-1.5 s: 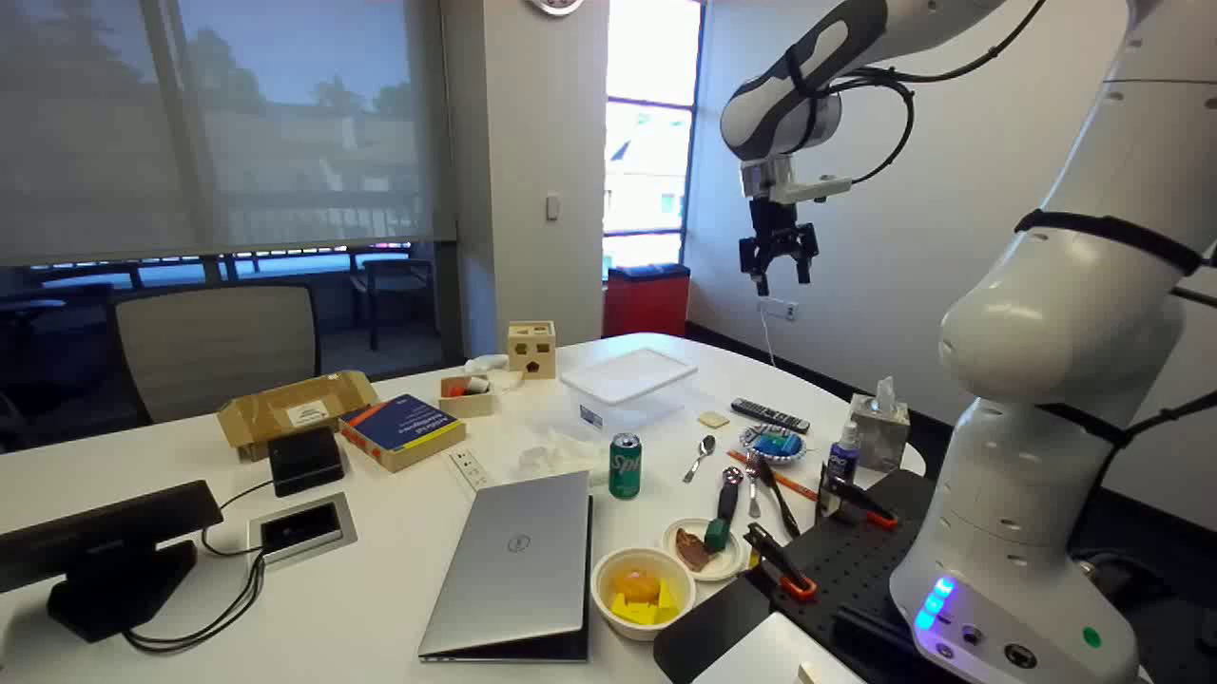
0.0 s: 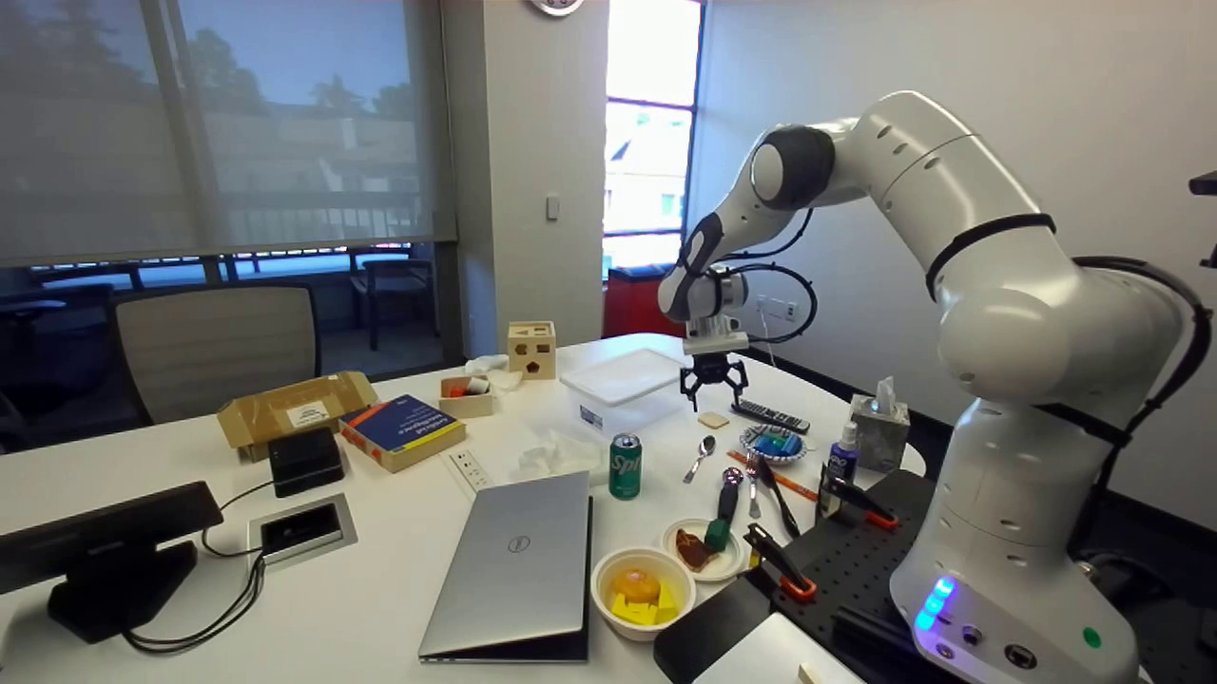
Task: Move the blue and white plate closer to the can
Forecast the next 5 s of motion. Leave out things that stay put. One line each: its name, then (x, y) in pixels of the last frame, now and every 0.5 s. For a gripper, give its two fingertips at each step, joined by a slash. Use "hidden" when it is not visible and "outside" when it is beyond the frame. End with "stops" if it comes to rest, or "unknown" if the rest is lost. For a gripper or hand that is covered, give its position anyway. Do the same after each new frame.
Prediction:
blue and white patterned plate: (772, 445) (772, 445) (772, 445) (771, 447) (770, 448) (753, 444) (737, 442) (721, 440) (706, 439) (691, 448) (680, 455)
metal spoon: (700, 456) (700, 456) (700, 456) (700, 456) (700, 456) (700, 456) (695, 456) (688, 457) (682, 458) (672, 461) (660, 472)
small blue toy: (776, 443) (776, 443) (776, 443) (776, 445) (776, 447) (759, 441) (743, 438) (727, 437) (711, 435) (697, 444) (684, 453)
green block: (766, 445) (766, 445) (766, 445) (766, 446) (766, 447) (748, 441) (731, 438) (716, 438) (700, 437) (685, 446) (675, 455)
gripper: (735, 406)/(698, 410) (749, 415)/(712, 421) (754, 427)/(719, 432) (756, 438)/(735, 441) (745, 442)/(741, 443) (725, 431)/(722, 431) (711, 430)/(708, 431) (696, 429)/(693, 430) (679, 434)/(676, 435) (664, 446)/(661, 447) (652, 453)/(649, 453)

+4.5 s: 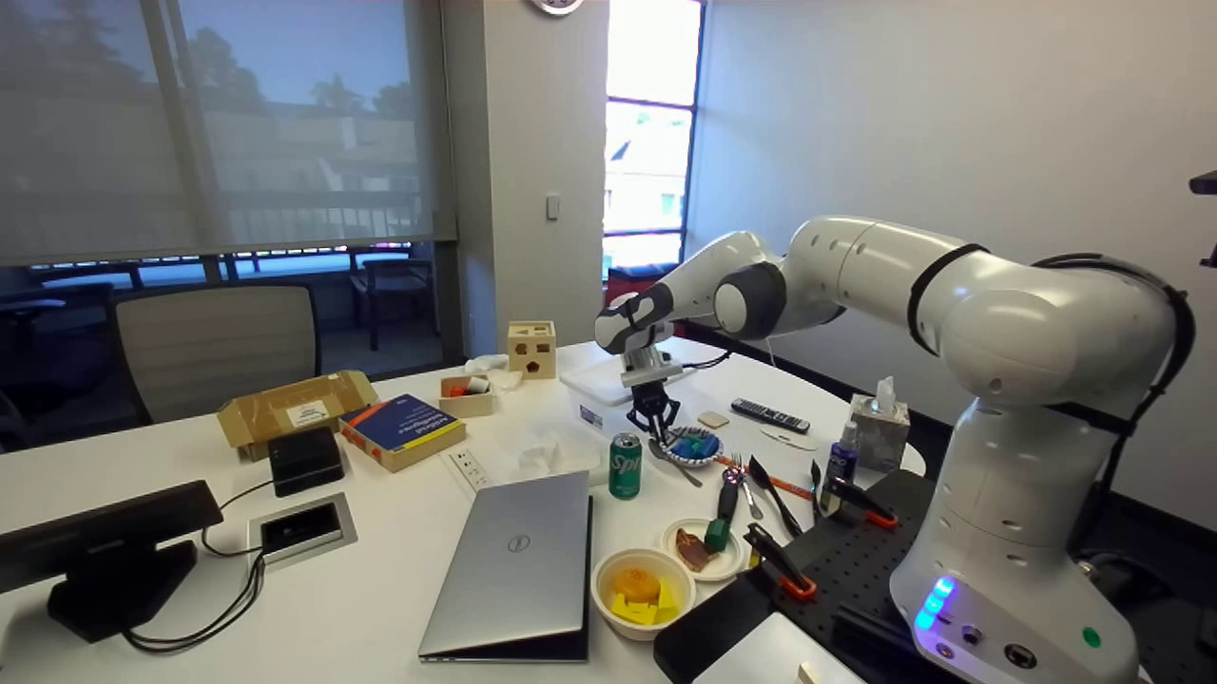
metal spoon: (671, 462) (659, 472) stops
small blue toy: (696, 445) (683, 454) (682, 458) (681, 461) (687, 460) (690, 458) (687, 456) (671, 456) (656, 456) stops
gripper: (664, 446)/(661, 447) (652, 453)/(648, 454) (648, 460)/(644, 460) (653, 460)/(650, 460) (669, 461)/(665, 461) (677, 461)/(674, 461) (679, 459)/(676, 459) stops

